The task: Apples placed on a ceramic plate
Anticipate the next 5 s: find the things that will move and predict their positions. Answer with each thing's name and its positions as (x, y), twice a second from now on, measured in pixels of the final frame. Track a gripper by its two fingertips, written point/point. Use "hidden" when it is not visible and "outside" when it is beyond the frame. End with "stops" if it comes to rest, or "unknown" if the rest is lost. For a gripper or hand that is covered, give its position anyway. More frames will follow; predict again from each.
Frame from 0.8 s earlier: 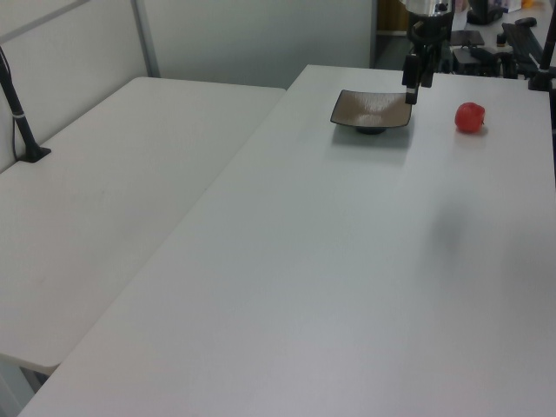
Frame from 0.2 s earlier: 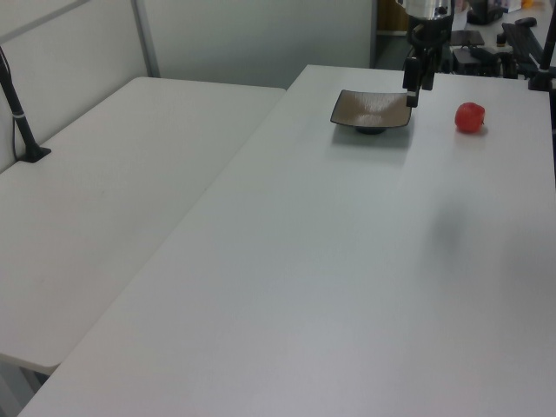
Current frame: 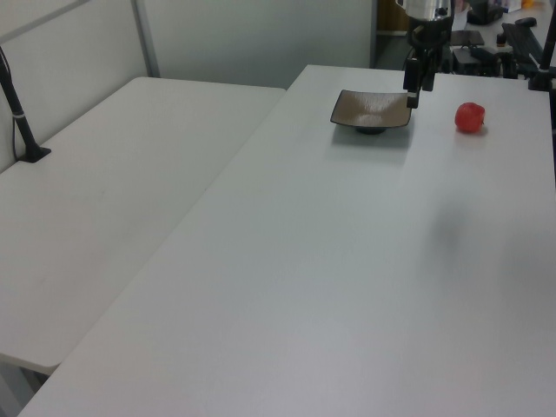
red apple: (470, 117) (470, 117) (470, 117) (470, 117) (470, 117) (470, 117) (470, 117) (470, 117) (470, 116) (468, 113) (445, 88)
gripper: (426, 91)/(412, 107) (438, 91)/(424, 107) (450, 66)/(434, 80) (480, 52)/(471, 68) (480, 70)/(469, 86) (479, 84)/(468, 101) (475, 91)/(465, 108) (473, 101)/(463, 118) (471, 107)/(464, 120) (471, 106)/(463, 118) (450, 79)/(438, 89)

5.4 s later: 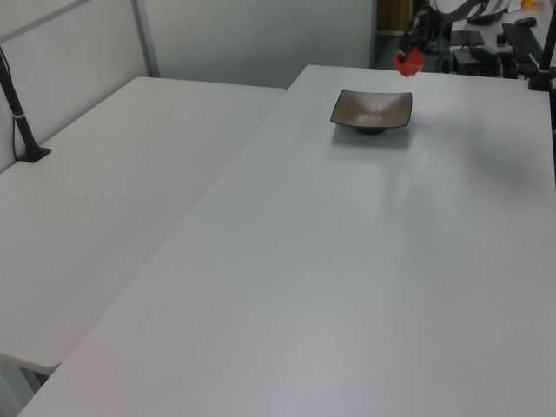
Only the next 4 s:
red apple: (408, 62) (383, 81) (377, 104) (376, 109) stops
gripper: (417, 55)/(402, 61) (387, 70)/(371, 74) (389, 70)/(366, 76) (388, 68)/(365, 73) (414, 63)/(392, 71) (429, 67)/(412, 82) (418, 94)/(409, 114) (425, 98)/(418, 119) (422, 101)/(412, 119)

